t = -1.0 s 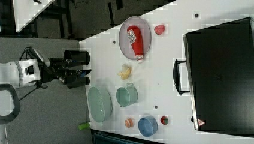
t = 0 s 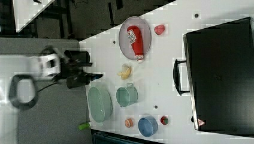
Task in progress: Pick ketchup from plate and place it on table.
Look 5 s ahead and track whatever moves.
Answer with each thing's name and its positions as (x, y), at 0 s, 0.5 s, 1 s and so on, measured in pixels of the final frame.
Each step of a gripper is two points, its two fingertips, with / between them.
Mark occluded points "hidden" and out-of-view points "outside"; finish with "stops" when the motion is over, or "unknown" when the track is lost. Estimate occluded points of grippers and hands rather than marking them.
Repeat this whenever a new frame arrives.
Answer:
red ketchup bottle: (136, 42) (136, 42) (136, 42) (136, 42) (135, 42) (135, 41) (135, 40) (130, 48) (134, 60) (138, 72) (141, 83)
black robot gripper: (102, 76)/(92, 64) (120, 68)/(113, 62) (135, 60)/(129, 59) (139, 54)/(132, 53) (143, 48)/(135, 47) (145, 42)/(137, 42) (143, 40)/(137, 40) (138, 50)/(131, 49) (142, 62)/(135, 61) (146, 74)/(138, 73) (149, 86)/(141, 84)

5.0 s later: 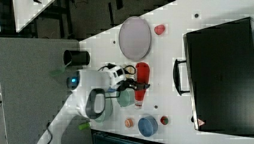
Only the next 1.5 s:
red ketchup bottle: (141, 83) (146, 84) (150, 85) (155, 87)
black robot gripper: (150, 86)/(142, 85) (141, 82)/(132, 78) (133, 79)/(122, 72) (124, 75)/(112, 65)

